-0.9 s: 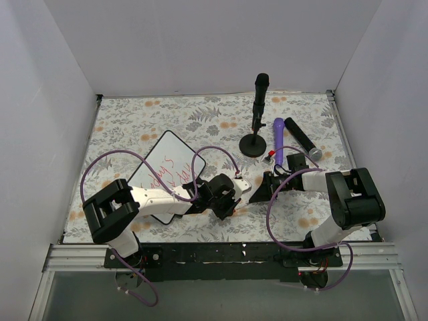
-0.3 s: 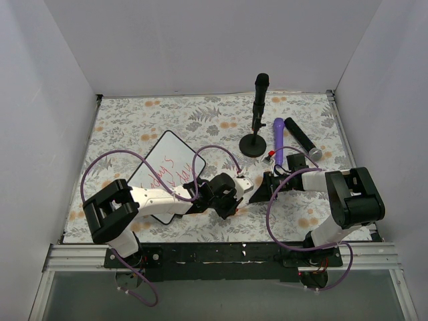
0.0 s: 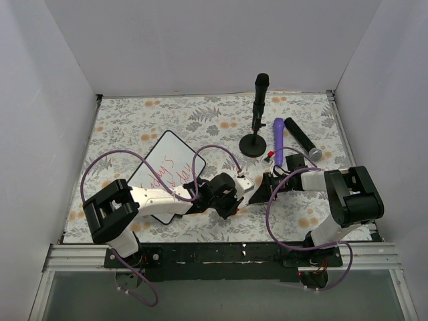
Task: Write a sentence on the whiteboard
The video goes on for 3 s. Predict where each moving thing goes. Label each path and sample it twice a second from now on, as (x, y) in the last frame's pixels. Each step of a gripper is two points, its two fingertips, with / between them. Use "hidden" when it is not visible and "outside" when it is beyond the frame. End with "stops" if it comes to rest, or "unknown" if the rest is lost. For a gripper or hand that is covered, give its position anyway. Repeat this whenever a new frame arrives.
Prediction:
white marker with red cap: (249, 205) (252, 203) (256, 198) hidden (259, 195) stops
robot's left gripper: (235, 210)/(236, 212) (238, 209)/(239, 210) (240, 203)/(241, 205) (244, 197)/(245, 199) (231, 163)/(248, 183) (186, 145)/(210, 155) (159, 116)/(182, 116)
robot's right gripper: (248, 201)/(249, 200) (247, 201)/(247, 201) (247, 197)/(247, 197) (248, 192)/(249, 192) (256, 192)/(259, 189) (290, 154)/(306, 138) (327, 135)/(361, 126)

